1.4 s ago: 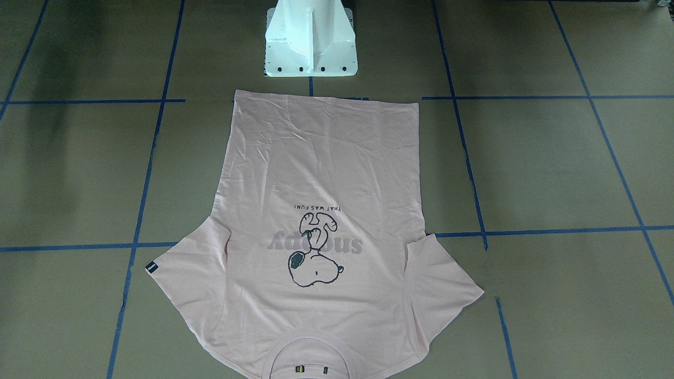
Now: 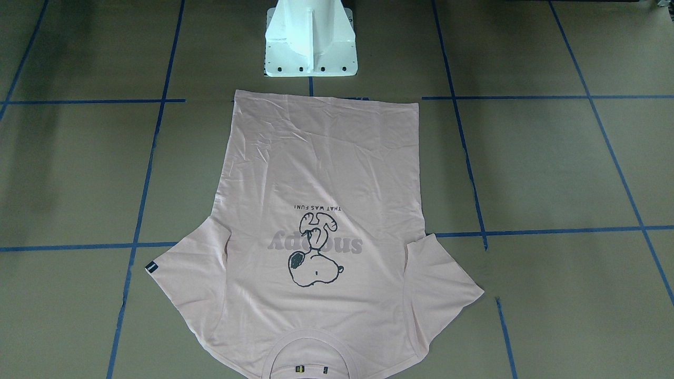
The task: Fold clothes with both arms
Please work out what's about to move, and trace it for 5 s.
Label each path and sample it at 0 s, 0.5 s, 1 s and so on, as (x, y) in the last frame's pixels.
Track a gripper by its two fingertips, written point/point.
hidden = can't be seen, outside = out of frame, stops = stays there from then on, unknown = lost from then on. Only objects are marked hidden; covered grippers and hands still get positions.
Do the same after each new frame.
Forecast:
robot's right gripper: outside outside outside (118, 251)/(77, 252) (169, 267)/(137, 259) (164, 275)/(137, 267) (164, 278)/(139, 271) (159, 277)/(150, 274) (178, 272)/(177, 271) (226, 285)/(226, 285) (252, 290)/(244, 288)

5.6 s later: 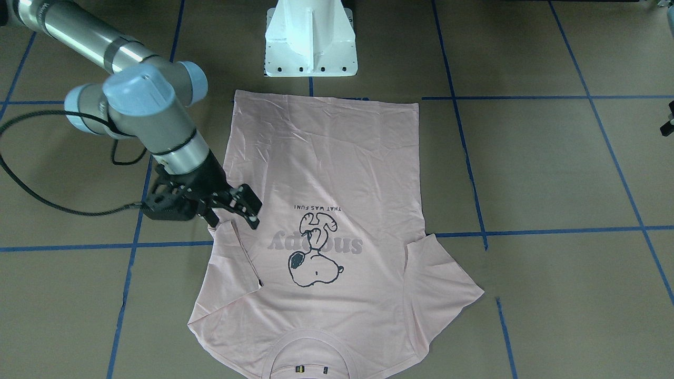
robot's left gripper: outside/(664, 134) (625, 197)/(583, 182) (521, 257)/(485, 248) (498, 293)/(464, 287) (488, 299)/(462, 294) (465, 296)/(464, 296) (413, 284)/(413, 283) (385, 298)/(385, 298) (387, 255)/(372, 250) (405, 170)/(378, 158) (416, 142)/(391, 132)
robot's right gripper: (255, 226)/(218, 225) (200, 166)/(166, 169) (186, 161)/(153, 162) (187, 161)/(154, 162) (188, 161)/(155, 162) (189, 161)/(155, 162) (188, 160)/(155, 162) (190, 159)/(157, 161) (232, 135)/(201, 137) (262, 99)/(237, 97) (245, 94)/(224, 89)

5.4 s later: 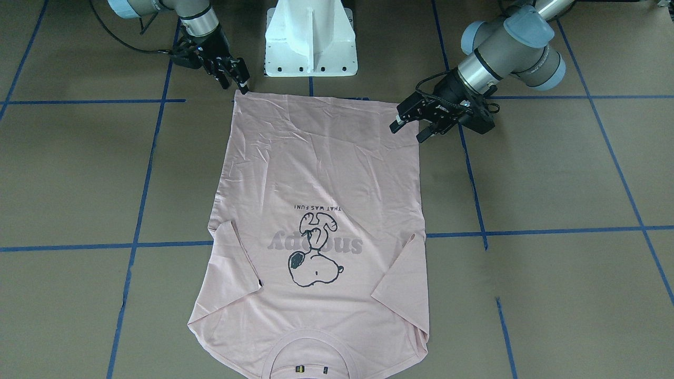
robot's left gripper: (416, 141)/(392, 131) (417, 141)/(392, 131) (416, 140)/(392, 130) (418, 140)/(393, 130) (423, 136)/(398, 128) (420, 108)/(395, 110) (424, 103)/(402, 109) (425, 109)/(408, 114) (425, 109)/(410, 114) (420, 108)/(410, 111) (415, 107)/(412, 108)
robot's right gripper: (246, 93)/(228, 89) (248, 93)/(231, 89) (246, 95)/(232, 91) (240, 94)/(239, 94) (244, 93)/(244, 93) stops

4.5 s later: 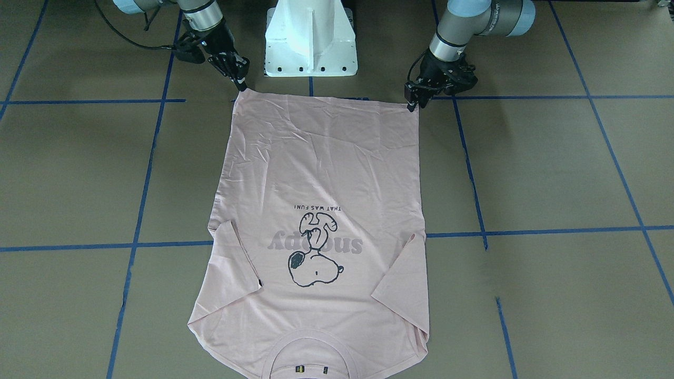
pink Snoopy T-shirt: (317, 246) (316, 245) (316, 244) (319, 212) (321, 218) (324, 230) (329, 244) (331, 254) stops
robot's left gripper: (420, 108)/(410, 111) (414, 107)/(412, 108) (404, 95)/(403, 95) (387, 55)/(386, 55) (382, 59)/(381, 59) (397, 139)/(396, 139) (436, 201)/(436, 202) (446, 232)/(446, 232) (452, 271)/(451, 272) (454, 278)/(452, 279) (459, 265)/(434, 275)
robot's right gripper: (244, 90)/(244, 90) (244, 90)/(243, 90) (240, 88)/(240, 88) (218, 77)/(217, 77) (226, 93)/(226, 93) (233, 169)/(233, 169) (220, 254)/(219, 254) (222, 293)/(221, 293) (220, 323)/(220, 323) (225, 321)/(223, 319) (240, 314)/(213, 298)

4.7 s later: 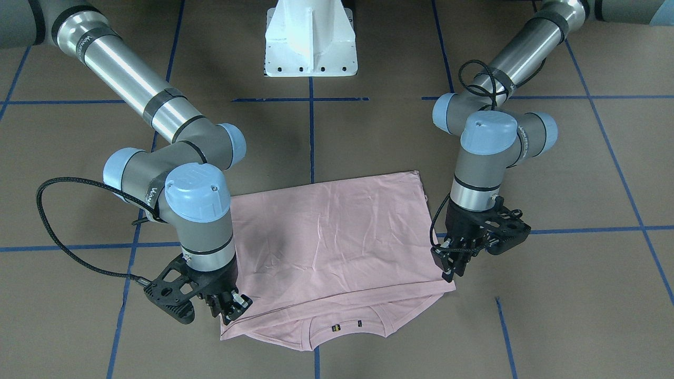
pink Snoopy T-shirt: (330, 259) (330, 259) (330, 259) (330, 259) (330, 259) (330, 259) (330, 259) (330, 259) (329, 257) (319, 240) (282, 185)
robot's left gripper: (457, 275)/(447, 280) (462, 252)/(432, 263) (451, 222)/(420, 227) (439, 214)/(409, 218) (438, 212)/(408, 215) (438, 207)/(408, 209) (438, 208)/(408, 210) (437, 207)/(408, 210) (436, 205)/(408, 208) (435, 204)/(407, 207) (430, 196)/(402, 199)
robot's right gripper: (229, 321)/(220, 315) (240, 294)/(208, 277) (235, 207)/(207, 194) (233, 200)/(211, 188) (227, 210)/(211, 201) (227, 213)/(212, 204) (228, 212)/(209, 201) (228, 211)/(210, 200) (223, 208)/(217, 205) (221, 180)/(221, 179) (217, 79)/(216, 79)

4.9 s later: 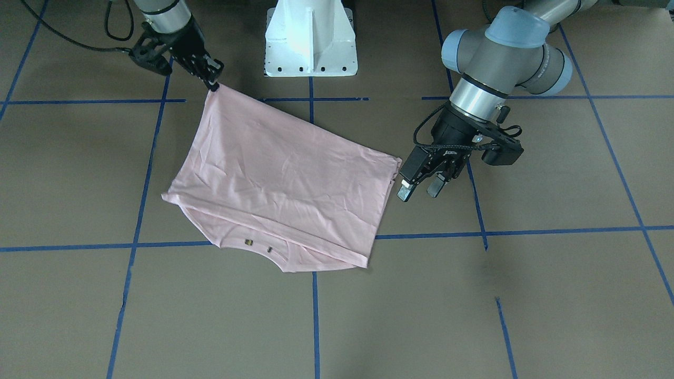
pink Snoopy T-shirt: (283, 187) (275, 162) (268, 138) (268, 138) (268, 138) (268, 138) (268, 138) (268, 138) (269, 140) (285, 158) (302, 177)
robot's left gripper: (430, 197)/(402, 200) (414, 183)/(386, 185) (385, 140)/(355, 143) (377, 114)/(350, 121) (378, 124)/(353, 130) (381, 132)/(358, 139) (378, 134)/(358, 140) (378, 137)/(360, 142) (372, 143)/(368, 144) (375, 150)/(375, 150) (393, 186)/(393, 187)
robot's right gripper: (217, 91)/(216, 91) (226, 28)/(216, 24) (241, 43)/(215, 31) (262, 63)/(236, 54) (264, 69)/(238, 60) (263, 72)/(237, 63) (261, 72)/(236, 63) (260, 74)/(235, 65) stops

